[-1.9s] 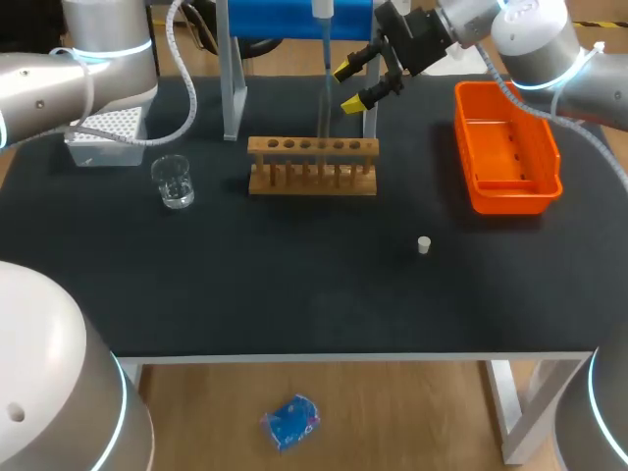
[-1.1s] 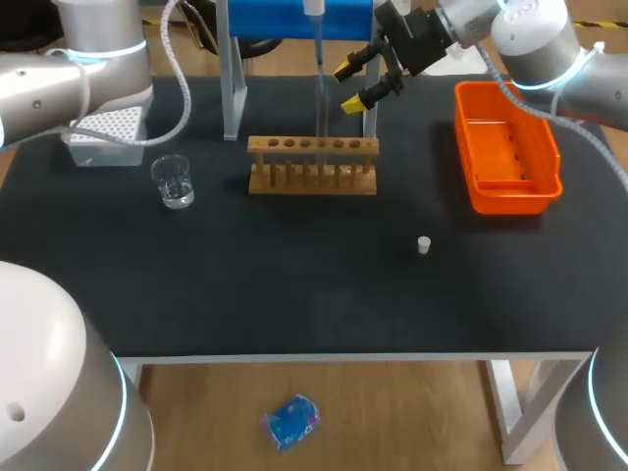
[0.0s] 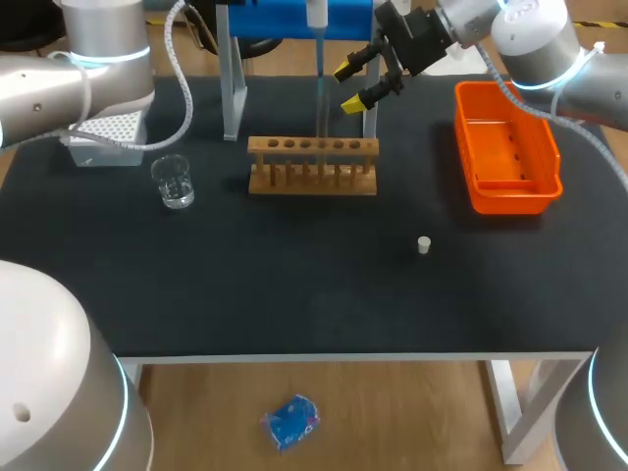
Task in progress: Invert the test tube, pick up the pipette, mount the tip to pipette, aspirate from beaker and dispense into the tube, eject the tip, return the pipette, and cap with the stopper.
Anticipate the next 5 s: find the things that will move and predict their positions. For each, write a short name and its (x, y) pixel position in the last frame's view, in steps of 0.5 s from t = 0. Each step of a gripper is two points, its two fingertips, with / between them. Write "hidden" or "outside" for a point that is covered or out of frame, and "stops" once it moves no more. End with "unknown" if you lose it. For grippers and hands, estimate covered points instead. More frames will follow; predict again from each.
white and blue pipette with tip: (317, 16) (319, 18) (321, 20) (321, 23) (322, 27) stops
robot's left gripper: outside outside outside outside outside/(333, 1) stops
robot's right gripper: (340, 109)/(333, 81) (340, 109)/(333, 81) (340, 109)/(333, 81) (340, 109)/(333, 81) (340, 109)/(333, 81) (340, 109)/(333, 81) (340, 109)/(333, 81) (342, 109)/(334, 81) (379, 65)/(369, 35) (399, 10)/outside outside

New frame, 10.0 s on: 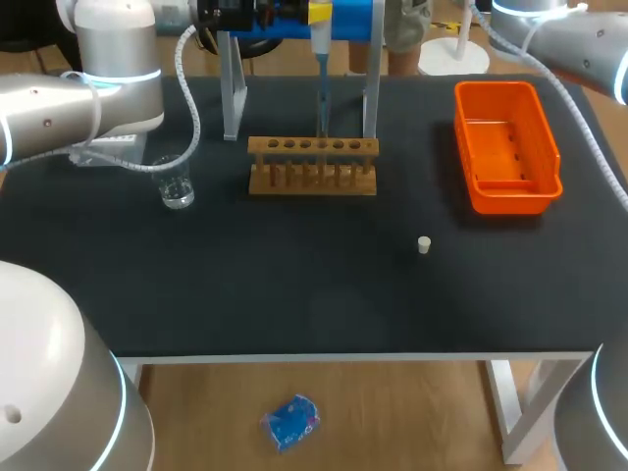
robot's right gripper: outside outside outside outside outside outside outside (396, 0)/outside (394, 64)/(387, 34) (376, 102)/(372, 72) (374, 114)/(372, 85)

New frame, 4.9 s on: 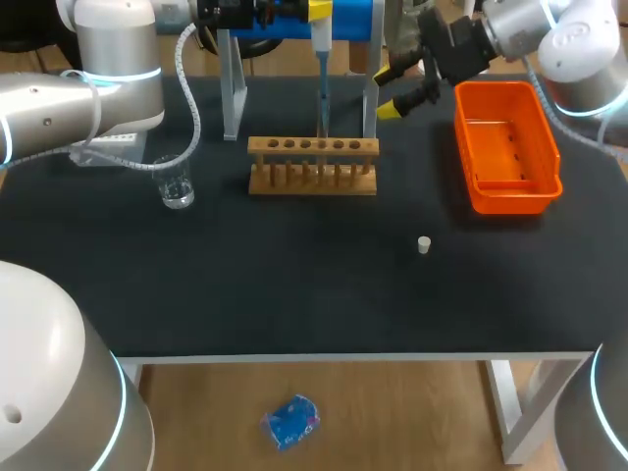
white and blue pipette with tip: (322, 29) (322, 29) (322, 27) (321, 20) (319, 11) (321, 8) (324, 6) (330, 6) (344, 20) (350, 58) (352, 76)
robot's left gripper: outside/(332, 4) outside/(332, 4) outside/(332, 3) outside outside outside outside outside outside (368, 33)/(368, 45) (367, 38)/(368, 49)
robot's right gripper: (374, 114)/(372, 85) (375, 114)/(373, 85) (375, 114)/(373, 85) (375, 114)/(373, 85) (375, 114)/(373, 85) (375, 114)/(373, 85) (375, 114)/(373, 85) (383, 105)/(379, 72) (399, 128)/(391, 91) (408, 159)/(399, 118) (410, 161)/(400, 119)

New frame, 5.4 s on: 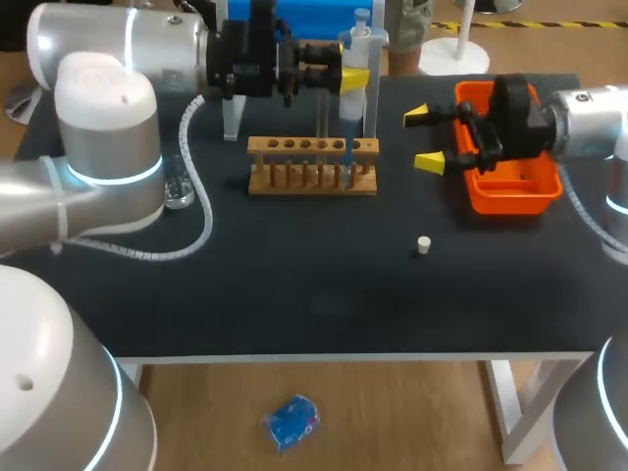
white and blue pipette with tip: (353, 91) (358, 116) (358, 122) (357, 125) (359, 126) (366, 125) (372, 124) (379, 123) (442, 100) (505, 78) (543, 64)
robot's left gripper: (367, 61)/(369, 72) (371, 88)/(372, 99) (370, 95)/(372, 106) (369, 98)/(371, 108) (370, 98)/(372, 108) (370, 101)/(372, 111) (371, 102)/(373, 112) (347, 68)/(360, 103) (341, 55)/(359, 90) (371, 30)/(390, 61) (404, 10)/(421, 39)
robot's right gripper: (411, 159)/(400, 122) (396, 157)/(382, 118) (368, 146)/(356, 110) (352, 149)/(340, 112) (346, 149)/(336, 115) (342, 136)/(339, 125) (343, 137)/(339, 126) (363, 131)/(360, 120) (430, 103)/(428, 91) (490, 81)/(489, 70) (528, 70)/(527, 60)

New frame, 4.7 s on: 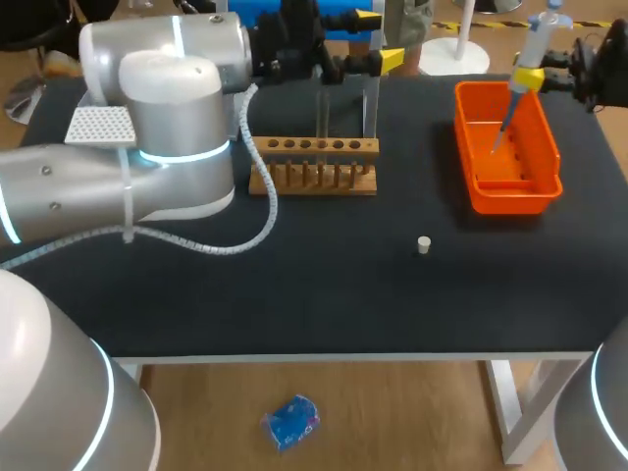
white and blue pipette with tip: (530, 69) (548, 63) (550, 62) stops
robot's left gripper: (385, 20)/(403, 51) (411, 6)/(428, 35) (419, 2)/(437, 29) outside/(442, 23) outside/(494, 11) outside/(509, 8) outside/(513, 18) outside/(523, 22) outside outside outside
robot's right gripper: (511, 72)/(510, 61) (530, 70)/(529, 60) (532, 67)/(530, 57) stops

